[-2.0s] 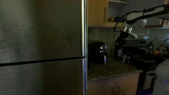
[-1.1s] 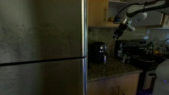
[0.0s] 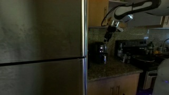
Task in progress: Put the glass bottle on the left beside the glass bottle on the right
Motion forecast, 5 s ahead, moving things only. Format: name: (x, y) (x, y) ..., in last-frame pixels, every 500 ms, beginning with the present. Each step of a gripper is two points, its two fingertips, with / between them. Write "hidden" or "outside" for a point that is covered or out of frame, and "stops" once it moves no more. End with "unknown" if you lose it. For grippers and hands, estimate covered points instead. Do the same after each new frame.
gripper: (107, 42)/(105, 42) (106, 43)/(103, 44) (98, 50)/(93, 51) (96, 48)/(91, 48) (94, 48)/(89, 48) (93, 48)/(88, 48) (91, 49)/(86, 49) (89, 48)/(84, 48) (89, 50)/(85, 50) (88, 51)/(86, 51) (89, 50)/(87, 50)

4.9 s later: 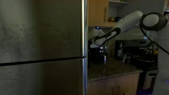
dark glass bottle: (87, 60) (91, 59) (98, 59) (105, 60) stops
gripper: (88, 50)/(87, 50) (92, 50)/(91, 50) (100, 50)/(98, 51) (107, 51)/(106, 52) (116, 57)/(114, 57) (115, 53)/(109, 53) (115, 47)/(108, 47) (112, 47)/(105, 47) (110, 49)/(104, 49) (109, 50)/(102, 50) (107, 50)/(102, 50)

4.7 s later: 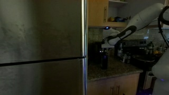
dark glass bottle: (105, 60) (106, 60) (107, 60) (112, 60) (117, 59) (121, 59) (118, 56) (116, 55) (116, 54) (115, 53) (115, 53)
gripper: (108, 50)/(102, 50) (106, 50)/(103, 51) (107, 50)/(105, 50) (113, 50)/(111, 50) (124, 51)/(122, 51) (125, 51)/(123, 51) (122, 49)/(121, 49) (120, 48)/(119, 48) (121, 48)/(120, 47) (119, 47)/(118, 47) (120, 47)/(119, 47)

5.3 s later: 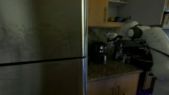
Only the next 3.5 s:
gripper: (120, 47)/(119, 46) (119, 46)/(119, 46) (120, 47)/(119, 46) (120, 47)/(118, 45) (119, 46)/(118, 44) (118, 44)/(117, 41) (118, 46)/(116, 43) (119, 45)/(116, 42)

